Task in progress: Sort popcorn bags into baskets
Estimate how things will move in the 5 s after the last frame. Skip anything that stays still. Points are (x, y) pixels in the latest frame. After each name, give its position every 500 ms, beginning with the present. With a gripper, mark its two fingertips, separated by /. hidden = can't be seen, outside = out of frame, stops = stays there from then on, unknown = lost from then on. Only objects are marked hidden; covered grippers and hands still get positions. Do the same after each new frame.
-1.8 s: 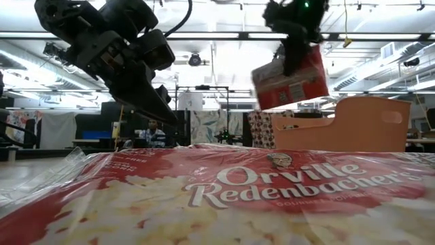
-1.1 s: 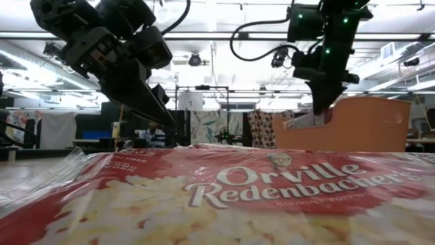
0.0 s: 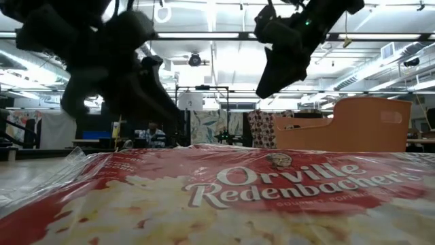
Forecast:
red popcorn bag: (216, 148) (216, 148) (216, 148) (235, 148) (261, 149) (255, 149) (249, 149) (244, 149) (242, 143) (243, 132) (244, 122)
robot's left gripper: (179, 114)/(171, 123) (194, 135)/(181, 156) (193, 141)/(177, 164) (210, 127)/(195, 149) (241, 140)/(232, 163) (211, 126)/(200, 135) (172, 134)/(158, 126) (174, 163)/(154, 147) (168, 181)/(150, 169) (165, 176)/(164, 175) (194, 121)/(193, 121)
robot's right gripper: (257, 95)/(261, 98) (254, 73)/(258, 78) (254, 73)/(258, 78) (248, 74)/(252, 79) (250, 73)/(253, 79) (257, 63)/(260, 70) (265, 59)/(266, 68) (262, 55)/(263, 64) (261, 53)/(263, 63) (262, 53)/(263, 62) (261, 45)/(262, 57)

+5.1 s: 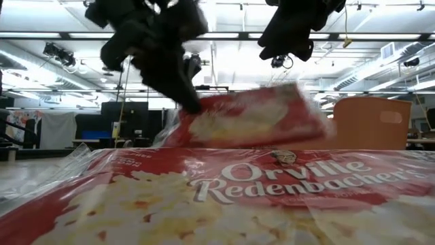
red popcorn bag: (245, 120) (250, 102) (256, 84) (270, 78) (302, 83) (324, 91) (320, 124) hidden hidden hidden hidden
robot's left gripper: (201, 110)/(200, 110) (222, 82)/(221, 82) (223, 72)/(223, 73) (221, 64)/(220, 65) (205, 74)/(201, 75) (194, 81)/(188, 82) (212, 74)/(205, 75) (211, 132)/(200, 140) (203, 143)/(190, 147) (211, 142)/(197, 148) (208, 151)/(192, 171)
robot's right gripper: (261, 46)/(262, 58) (263, 51)/(268, 67) (267, 55)/(270, 68) (269, 64)/(270, 66) (303, 59)/(304, 59) (332, 82)/(333, 82) (330, 108)/(334, 108) (321, 88)/(328, 90) (284, 68)/(287, 72) (284, 119)/(283, 119) (289, 108)/(288, 110)

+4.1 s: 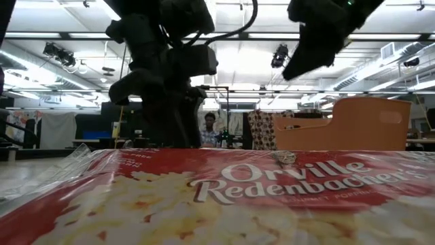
red popcorn bag: hidden hidden hidden hidden hidden (254, 141) hidden hidden hidden hidden (257, 120)
robot's left gripper: (198, 146)/(185, 150) (208, 149)/(193, 156) (209, 151)/(194, 170) (214, 148)/(203, 164) (213, 152)/(209, 158) (217, 127)/(217, 127) (214, 121)/(214, 121) (226, 138)/(213, 154) (233, 148)/(223, 165) (228, 154)/(228, 155) (224, 100)/(224, 100)
robot's right gripper: (284, 78)/(286, 81) (288, 118)/(286, 119) (287, 106)/(287, 108) (282, 103)/(282, 105) (277, 100)/(278, 102) (264, 87)/(265, 90) (264, 88)/(264, 91) (264, 91)/(265, 94) (264, 91)/(265, 94) (266, 87)/(267, 90) (274, 71)/(272, 68)

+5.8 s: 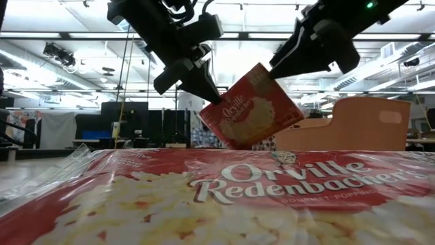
red popcorn bag: (251, 110) (268, 93) (286, 77) (303, 67) (319, 85) (329, 95) hidden hidden hidden hidden hidden
robot's left gripper: (220, 101)/(220, 101) (226, 96)/(226, 96) (225, 79)/(224, 81) (213, 80)/(210, 80) (205, 99)/(202, 100) (211, 93)/(209, 93) (205, 100)/(201, 102) (205, 110)/(200, 112) (203, 148)/(197, 156) (165, 151)/(149, 148) (162, 125)/(150, 119)
robot's right gripper: (269, 78)/(270, 67) (260, 93)/(262, 88) (270, 92)/(270, 92) (304, 53)/(306, 53) (325, 73)/(327, 72) (327, 88)/(330, 89) (323, 100)/(332, 103) (281, 63)/(287, 69) (259, 84)/(262, 86) (287, 79)/(281, 95) (311, 89)/(284, 110)

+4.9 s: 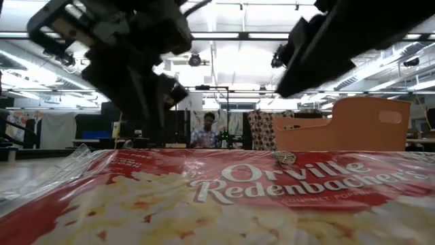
red popcorn bag: (233, 198) (235, 199) (282, 171) (283, 170) (284, 170) (299, 171) (307, 172) (305, 171) (303, 170) (308, 171) (321, 176)
red popcorn bag: hidden hidden (230, 165) (230, 165) (230, 165) (233, 167) (234, 168) (231, 167) (228, 166) (224, 161) (219, 149)
robot's left gripper: (161, 133)/(147, 127) (159, 113)/(145, 106) (174, 105)/(162, 98) (176, 112)/(165, 108) (205, 122)/(194, 115) (211, 164)/(207, 155) (215, 164)/(213, 159) (206, 137)/(202, 132) (197, 143)/(195, 135) (194, 171)/(192, 158) (190, 162)/(189, 162)
robot's right gripper: (308, 75)/(285, 96) (292, 198)/(276, 193) (273, 157)/(269, 148) (271, 84)/(270, 85) (328, 129)/(317, 122) (333, 145)/(324, 134) (320, 158)/(313, 147) (304, 160)/(301, 150) (293, 153)/(290, 142) (275, 166)/(272, 155) (254, 136)/(253, 128)

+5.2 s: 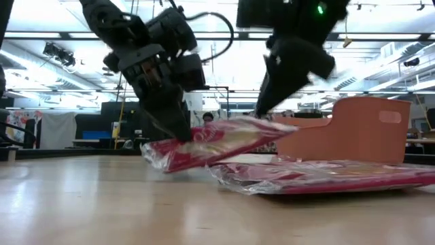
red popcorn bag: (217, 144) (225, 124) (232, 105) (250, 86) (304, 73) (319, 88) (320, 119) (321, 131) stops
robot's left gripper: (189, 143)/(189, 142) (199, 123)/(199, 123) (207, 90)/(207, 91) (208, 83)/(208, 85) (199, 63)/(198, 65) (200, 63)/(197, 63) (191, 70)/(185, 67) (174, 87)/(165, 83) (180, 104)/(175, 102) (183, 121)/(175, 120) (181, 121)/(169, 121)
robot's right gripper: (260, 115)/(260, 108) (256, 67)/(262, 70) (249, 76)/(255, 82) (259, 79)/(260, 80) (315, 56)/(317, 56) (323, 81)/(324, 81) (326, 110)/(333, 111) (316, 75)/(326, 78) (275, 88)/(281, 92) (286, 129)/(283, 130) (351, 144)/(323, 131)

